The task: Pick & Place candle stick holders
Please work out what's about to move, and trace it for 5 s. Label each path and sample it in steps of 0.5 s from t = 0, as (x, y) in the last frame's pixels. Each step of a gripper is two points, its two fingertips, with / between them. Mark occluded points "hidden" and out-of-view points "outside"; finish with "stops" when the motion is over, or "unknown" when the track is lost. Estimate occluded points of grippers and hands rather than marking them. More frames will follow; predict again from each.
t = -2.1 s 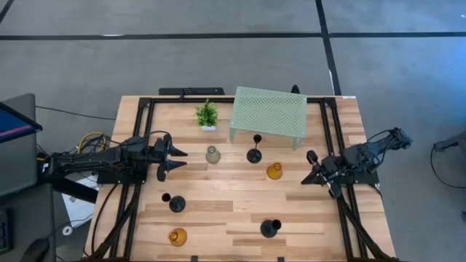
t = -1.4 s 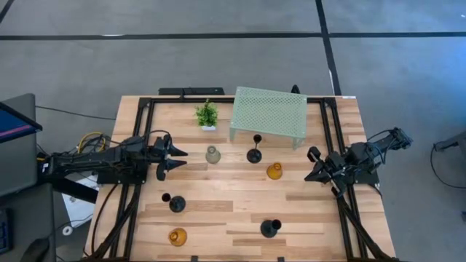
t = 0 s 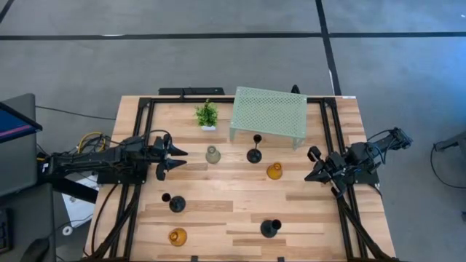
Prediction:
robot's right gripper: (305, 179)/(305, 179) (305, 178)/(305, 178) (302, 171)/(302, 171) (296, 165)/(296, 165) (295, 183)/(295, 183) (289, 197)/(289, 197) (281, 211)/(281, 211) (276, 220)/(276, 218) (272, 234)/(269, 223) (268, 229)/(267, 224) (266, 225)/(266, 224)

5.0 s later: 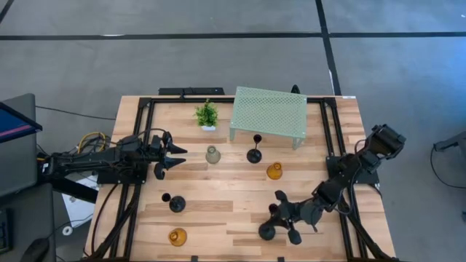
tall black candlestick holder: (269, 223) (274, 199) (282, 163) (288, 125) (292, 109) (296, 94) (296, 87) stops
robot's right gripper: (266, 225)/(266, 224) (271, 200)/(271, 200) (279, 164)/(279, 164) (285, 126)/(285, 126) (294, 102)/(294, 102) (294, 92)/(294, 92) (292, 89)/(292, 89) (293, 91)/(295, 89) (302, 100)/(307, 95) (310, 126)/(311, 122) (300, 148)/(300, 144)

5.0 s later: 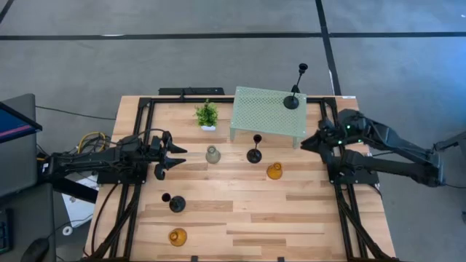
robot's right gripper: (300, 148)/(300, 144) (287, 155)/(287, 151) (281, 167)/(281, 163) (281, 181)/(282, 176) (280, 181)/(281, 177) (277, 175)/(281, 168) (275, 172)/(282, 164) (279, 185)/(285, 176) (285, 184)/(290, 172) (288, 175)/(295, 163) (284, 177)/(292, 165)

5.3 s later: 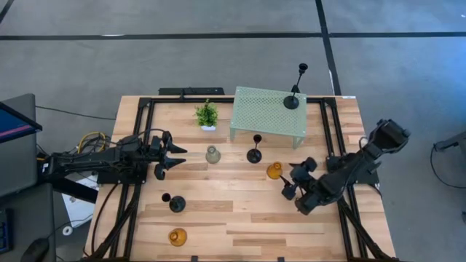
amber glass candle holder: (275, 171) (273, 171) (272, 170) (272, 170) (272, 170) (276, 163) (283, 146) (291, 127) (292, 121) stops
robot's right gripper: (280, 175)/(288, 165) (271, 179)/(280, 169) (269, 169)/(278, 160) (266, 168)/(274, 160) (268, 169)/(272, 165) (269, 163)/(272, 158) (282, 137)/(286, 133) (287, 123)/(291, 118) (288, 116)/(292, 112) stops

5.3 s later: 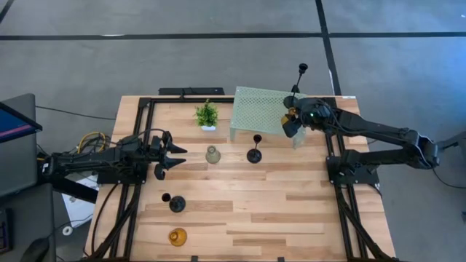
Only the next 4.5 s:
robot's left gripper: (188, 152)/(187, 160) (188, 152)/(187, 160) (188, 152)/(187, 160) (188, 152)/(187, 160) (189, 154)/(188, 161) (193, 152)/(192, 160) (211, 157)/(210, 166) (222, 159)/(221, 168) (228, 157)/(227, 166) (243, 150)/(244, 159)
robot's right gripper: (285, 115)/(291, 110) (287, 114)/(297, 106) (293, 119)/(299, 109) (293, 165)/(293, 159) (282, 176)/(282, 174) (278, 173)/(278, 173) (288, 159)/(288, 159) (286, 165)/(286, 165) (296, 162)/(296, 162) (297, 161)/(297, 161)

